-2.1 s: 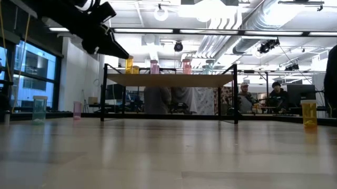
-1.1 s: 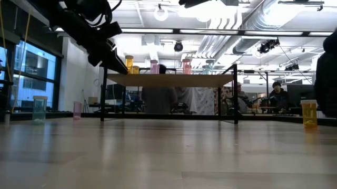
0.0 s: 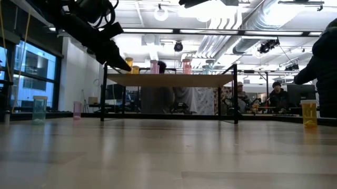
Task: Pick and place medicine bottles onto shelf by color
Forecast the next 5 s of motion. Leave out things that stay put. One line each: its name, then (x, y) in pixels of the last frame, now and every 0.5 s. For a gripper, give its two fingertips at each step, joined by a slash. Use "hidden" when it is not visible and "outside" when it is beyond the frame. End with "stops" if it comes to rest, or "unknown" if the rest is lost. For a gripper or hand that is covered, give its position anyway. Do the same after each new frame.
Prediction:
robot's left gripper: (129, 68)/(130, 70) (129, 68)/(130, 69) (129, 67)/(131, 69) (129, 66)/(132, 67) (130, 64)/(132, 66) (131, 63)/(133, 65) (130, 64)/(132, 65) (126, 65)/(128, 67) (121, 48)/(124, 49) (120, 34)/(122, 32) (114, 33)/(113, 27)
robot's right gripper: (180, 5)/(185, 9) (180, 5)/(185, 8) (180, 5)/(185, 8) (180, 5)/(185, 8) (180, 5)/(185, 8) (180, 5)/(185, 8) (180, 5)/(185, 8) (180, 5)/(185, 8) (181, 6)/(186, 9) (197, 18)/(201, 21) (211, 33)/(215, 35)

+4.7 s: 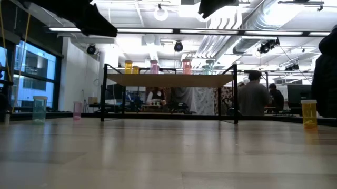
robot's left gripper: (117, 35)/(117, 32) (112, 31)/(110, 25) (105, 32)/(101, 23) (103, 33)/(98, 24) (104, 35)/(99, 23) (105, 24)/(99, 10) (106, 25)/(101, 11) stops
robot's right gripper: (199, 15)/(203, 19) (218, 38)/(222, 40) (248, 43)/(254, 47) (303, 17)/(306, 31) outside outside outside outside outside outside outside

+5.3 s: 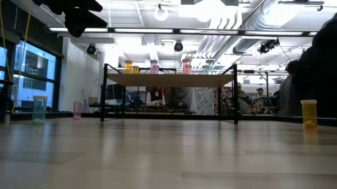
salmon pink pill bottle: hidden hidden (235, 31) (203, 36) (191, 33) (188, 44) (187, 59) (187, 65) stops
robot's left gripper: (106, 25)/(101, 11) (106, 25)/(101, 12) (106, 25)/(101, 12) (106, 25)/(101, 12) (107, 25)/(101, 12) (109, 26)/(105, 17) (112, 30)/(110, 23) (114, 33)/(113, 28) stops
robot's right gripper: outside (283, 34)/(281, 40) (228, 20)/(230, 24) (200, 29)/(202, 32) (189, 26)/(191, 29) (185, 37)/(187, 40) (185, 54)/(187, 56) (183, 60)/(186, 62) stops

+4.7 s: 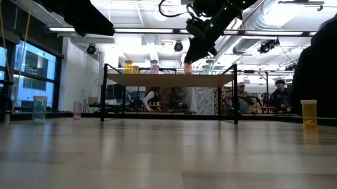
robot's left gripper: (114, 34)/(112, 28) (113, 34)/(112, 29) (114, 34)/(112, 29) (114, 34)/(112, 29) (114, 34)/(112, 29) (114, 34)/(112, 29) (114, 34)/(112, 29) (114, 34)/(113, 30) (115, 37)/(115, 35) (116, 40)/(116, 38) (116, 40)/(117, 38)
robot's right gripper: (186, 62)/(188, 64) (184, 61)/(187, 63) (185, 62)/(188, 64) (185, 62)/(188, 64) (185, 62)/(189, 65) (183, 61)/(189, 64) (182, 58)/(188, 61) (184, 45)/(190, 49) (188, 29)/(193, 34) (184, 21)/(189, 26) (179, 37)/(183, 39)

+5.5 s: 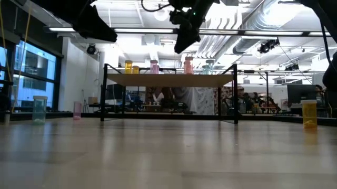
robot's left gripper: (116, 40)/(117, 38) (116, 41)/(117, 38) (116, 41)/(117, 38) (116, 41)/(117, 38) (116, 41)/(117, 38) (116, 41)/(117, 38) (115, 40)/(116, 38) (115, 41)/(117, 39) (115, 41)/(116, 40) (115, 42)/(116, 40) (109, 44)/(111, 45)
robot's right gripper: (176, 51)/(178, 52) (178, 60)/(180, 61) (179, 62)/(181, 63) (181, 63)/(183, 63) (183, 63)/(184, 64) (181, 62)/(183, 62) (183, 46)/(185, 47) (181, 50)/(183, 51) (181, 56)/(183, 57) (183, 61)/(185, 62) (177, 48)/(178, 49)

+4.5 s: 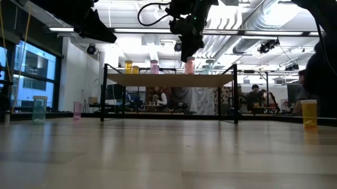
robot's left gripper: (115, 42)/(116, 40) (109, 44)/(111, 45) (94, 53)/(96, 54) (83, 66)/(82, 67) (80, 81)/(78, 83) (79, 89)/(78, 90) (81, 92)/(81, 93) (87, 90)/(91, 90) (84, 89)/(90, 89) (81, 95)/(81, 97) (76, 98)/(76, 101)
robot's right gripper: (183, 61)/(185, 62) (177, 48)/(178, 49) (183, 25)/(185, 26) (196, 8)/(197, 9) (199, 10)/(200, 12) stops

